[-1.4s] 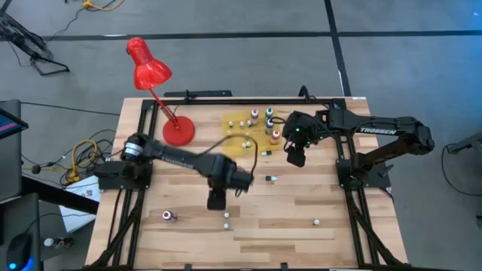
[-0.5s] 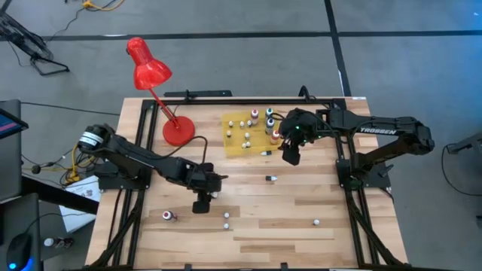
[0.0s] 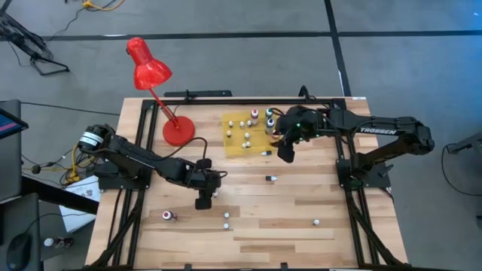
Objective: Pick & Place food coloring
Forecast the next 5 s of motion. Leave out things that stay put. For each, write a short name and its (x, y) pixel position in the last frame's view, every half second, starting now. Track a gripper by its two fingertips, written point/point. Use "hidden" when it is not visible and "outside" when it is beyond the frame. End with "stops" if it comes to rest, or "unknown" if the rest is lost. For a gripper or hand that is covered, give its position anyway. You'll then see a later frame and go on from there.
small white-capped food coloring bottle: (215, 195) (220, 196) (225, 197) (227, 198) (228, 198) (229, 199) (231, 196) (235, 168) hidden hidden hidden
robot's left gripper: (216, 184)/(216, 192) (215, 185)/(215, 193) (219, 189)/(219, 197) (221, 190)/(221, 197) (231, 196)/(230, 204) (234, 195)/(233, 202) (234, 196)/(234, 199) (242, 171)/(242, 174) (237, 131)/(237, 134) stops

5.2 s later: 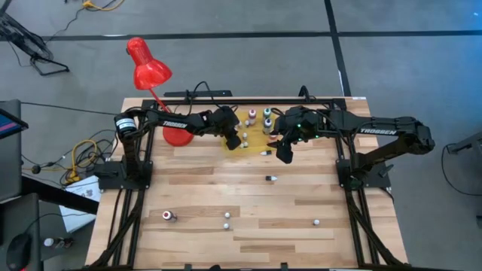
robot's left gripper: (236, 129)/(238, 132) (237, 123)/(240, 129) (243, 126)/(246, 132) (244, 164)/(245, 170) (244, 183)/(244, 190) (240, 200)/(240, 207) (235, 210)/(238, 220) (226, 207)/(230, 219) (224, 204)/(228, 216) (225, 206)/(228, 213) (228, 202)/(228, 204)

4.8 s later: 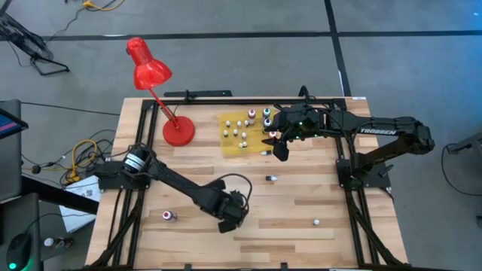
robot's left gripper: (227, 204)/(227, 207) (232, 194)/(232, 196) (228, 151)/(228, 153) (233, 140)/(233, 142) (229, 139)/(230, 141) (229, 138)/(230, 141) (230, 134)/(232, 140) (237, 135)/(238, 142) (242, 160)/(243, 167) (235, 194)/(236, 203) (229, 225)/(227, 237)

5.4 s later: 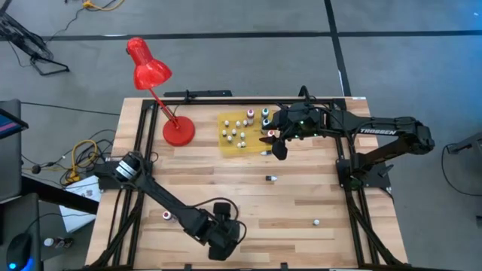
robot's left gripper: (231, 224)/(230, 238) (229, 220)/(229, 233) (228, 219)/(228, 230) (229, 222)/(229, 225) (233, 195)/(233, 198) (231, 153)/(231, 156) (230, 141)/(231, 144) (230, 144)/(231, 146) (230, 145)/(231, 148) (231, 144)/(231, 149) (232, 136)/(233, 141)

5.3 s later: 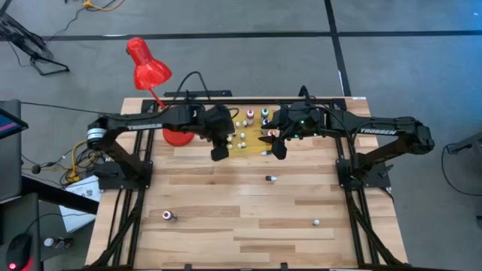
robot's left gripper: (228, 138)/(229, 143) (217, 161)/(217, 167) (213, 174)/(213, 179) (209, 184)/(208, 189) (208, 182)/(208, 188) (199, 189)/(198, 199) (181, 197)/(181, 206) (166, 204)/(166, 216) (164, 204)/(164, 221) (167, 204)/(167, 220) (168, 211)/(168, 217)

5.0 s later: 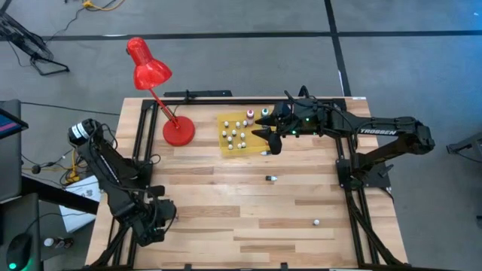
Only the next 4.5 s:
large dark red food coloring bottle: (171, 216) (198, 193) (223, 169) (241, 139) (248, 125) stops
robot's left gripper: (168, 211)/(168, 217) (187, 200)/(187, 206) (222, 164)/(222, 169) (245, 133)/(246, 138) (250, 119)/(251, 123) (249, 123)/(250, 127) stops

